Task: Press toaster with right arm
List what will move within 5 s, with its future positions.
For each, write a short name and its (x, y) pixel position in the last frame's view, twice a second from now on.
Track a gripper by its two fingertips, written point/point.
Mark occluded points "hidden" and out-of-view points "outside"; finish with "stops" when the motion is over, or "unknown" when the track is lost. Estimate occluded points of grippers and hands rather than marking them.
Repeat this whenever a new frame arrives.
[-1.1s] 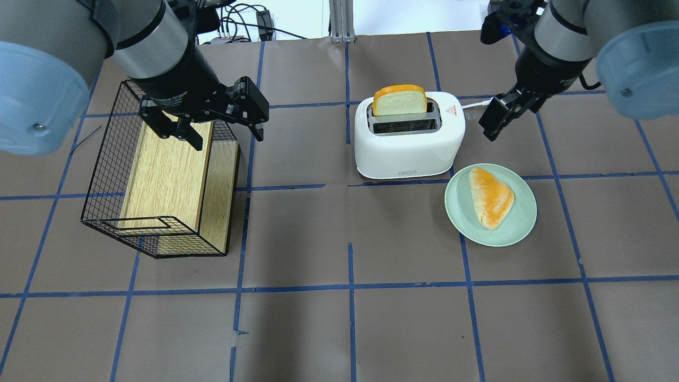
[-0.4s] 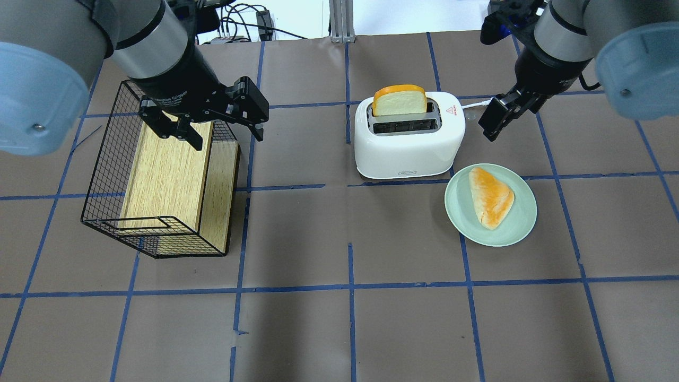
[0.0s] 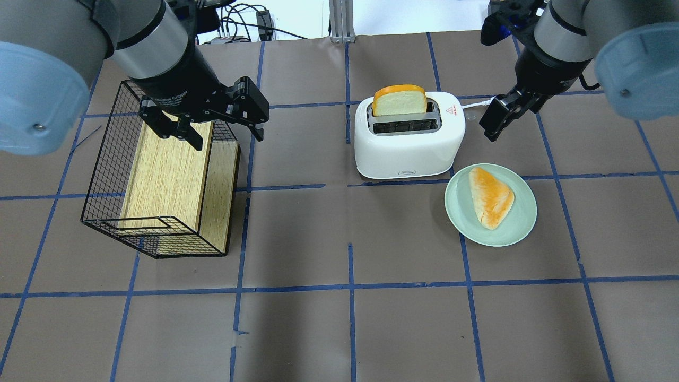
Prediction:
right gripper: (490, 138)/(494, 134) (496, 143)/(500, 139) (534, 124)/(538, 121) (505, 114)/(507, 110) (488, 113)/(489, 108) (476, 116)/(476, 112) (471, 121)/(471, 117) (468, 127)/(468, 123) (467, 130)/(467, 126) stops

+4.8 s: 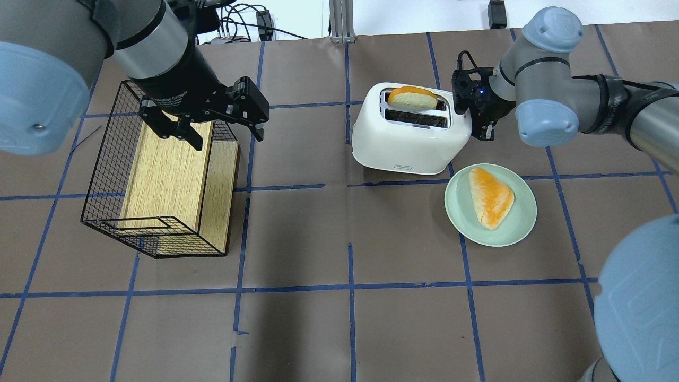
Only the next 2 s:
rounded bread slice: (411, 105) (390, 103) stops
right gripper: (469, 136)/(469, 132) (470, 128)/(471, 124) (488, 123)/(491, 118) (505, 130)/(509, 126) (497, 135)/(502, 131)

